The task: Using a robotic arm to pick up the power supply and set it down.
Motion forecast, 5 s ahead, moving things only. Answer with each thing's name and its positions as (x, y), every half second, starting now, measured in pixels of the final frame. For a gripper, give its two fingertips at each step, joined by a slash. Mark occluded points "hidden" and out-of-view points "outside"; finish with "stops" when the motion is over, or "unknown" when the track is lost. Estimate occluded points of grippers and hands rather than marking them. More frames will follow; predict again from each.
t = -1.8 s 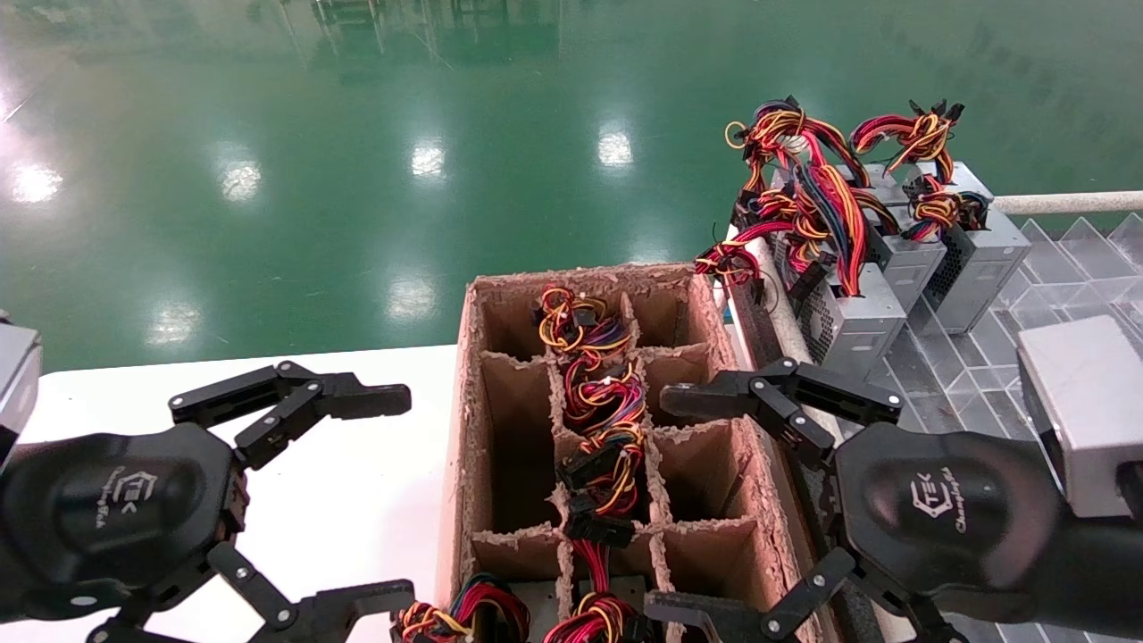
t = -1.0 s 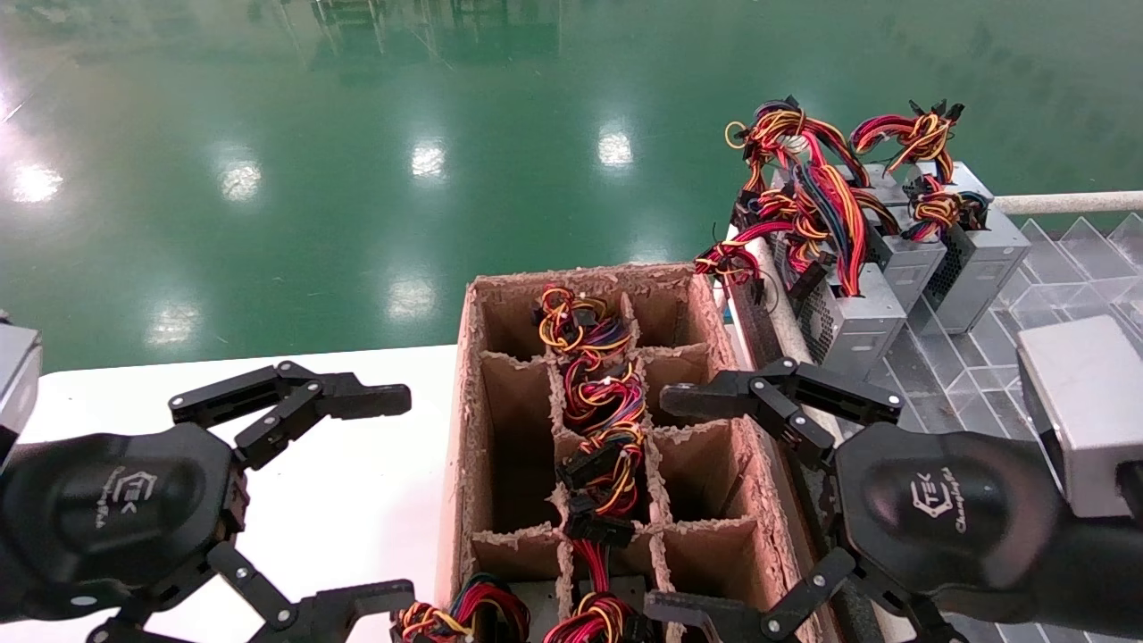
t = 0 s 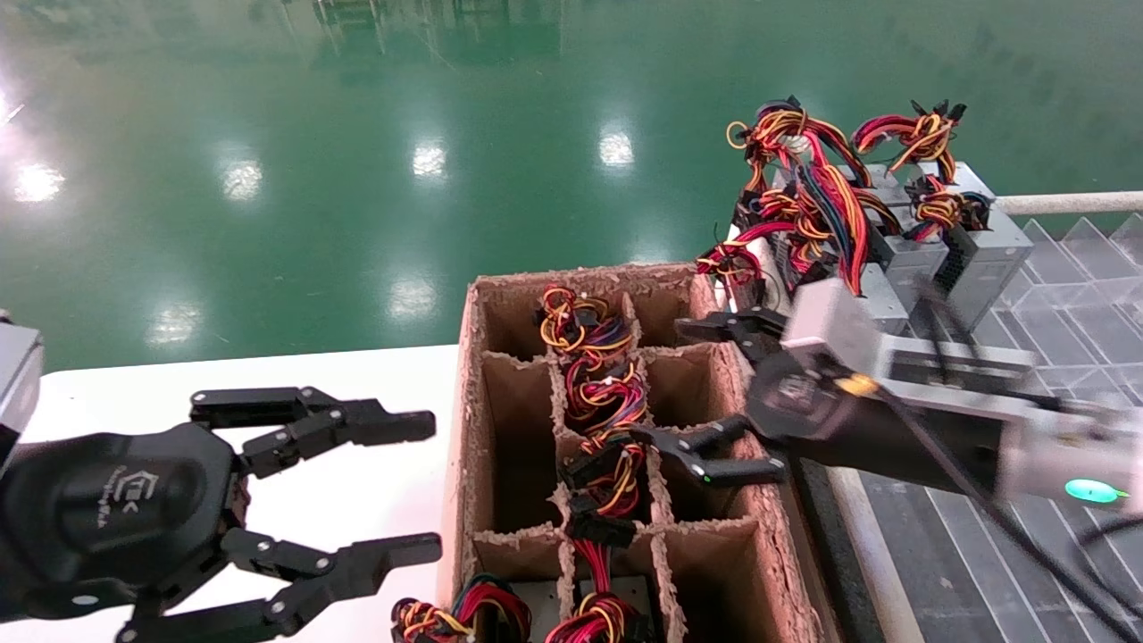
gray power supply with colored cables: (605, 491) (605, 491) (605, 491) (604, 493) (605, 493) (622, 442) (679, 365) (862, 308) (1044, 251) (1022, 299) (980, 305)
robot's left gripper: (426, 563)/(427, 429) (442, 520)/(441, 462) (445, 496)/(444, 483) stops
robot's right gripper: (640, 467)/(669, 378) (609, 475)/(638, 397) (608, 488)/(631, 426) (610, 493)/(622, 459) (619, 491)/(622, 481) (619, 421)/(620, 414) (712, 185)/(713, 176) outside outside (1126, 144)/(1130, 136) (1052, 184)/(1055, 178)

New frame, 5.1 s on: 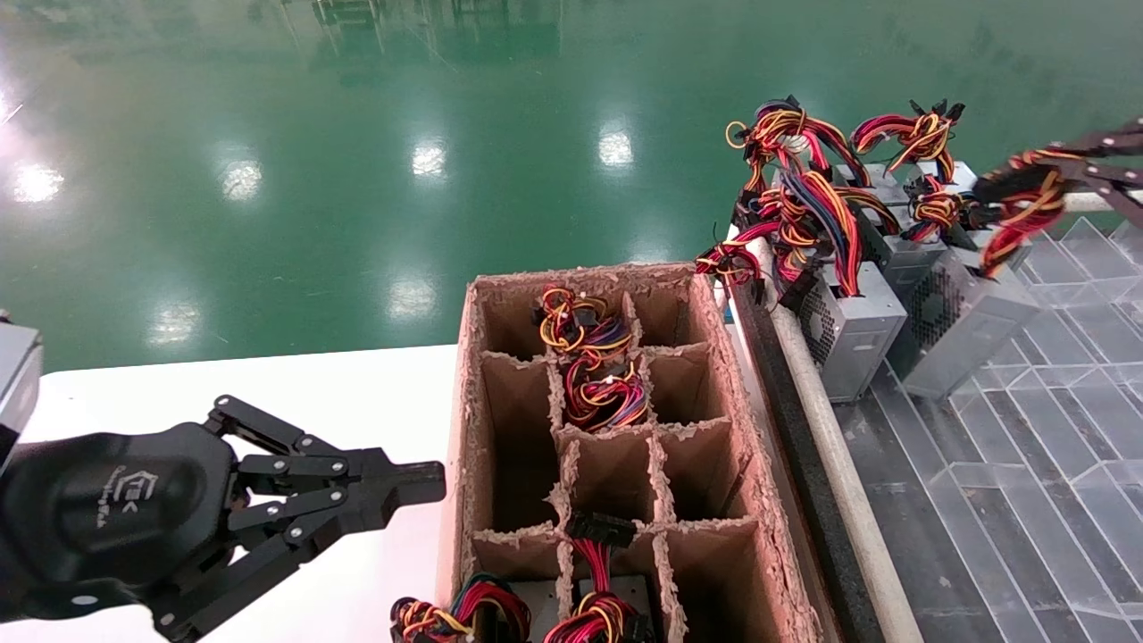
gray power supply with colored cables: (972, 302) (946, 304) (934, 304) stops
robot's left gripper: (445, 494)/(445, 485) (445, 494)/(445, 485) (445, 494)/(445, 485) (445, 494)/(445, 485) (444, 501)/(444, 479) (438, 534)/(438, 450) (420, 576)/(422, 421) (407, 595)/(412, 409) stops
robot's right gripper: (1038, 188)/(1041, 181) (981, 224)/(983, 218) (976, 193)/(982, 180) (952, 172)/(973, 124) (846, 277)/(874, 193) (762, 385)/(785, 279) (698, 496)/(713, 369) (664, 619)/(667, 453) (662, 640)/(662, 466) (663, 631)/(664, 461) (663, 629)/(665, 459)

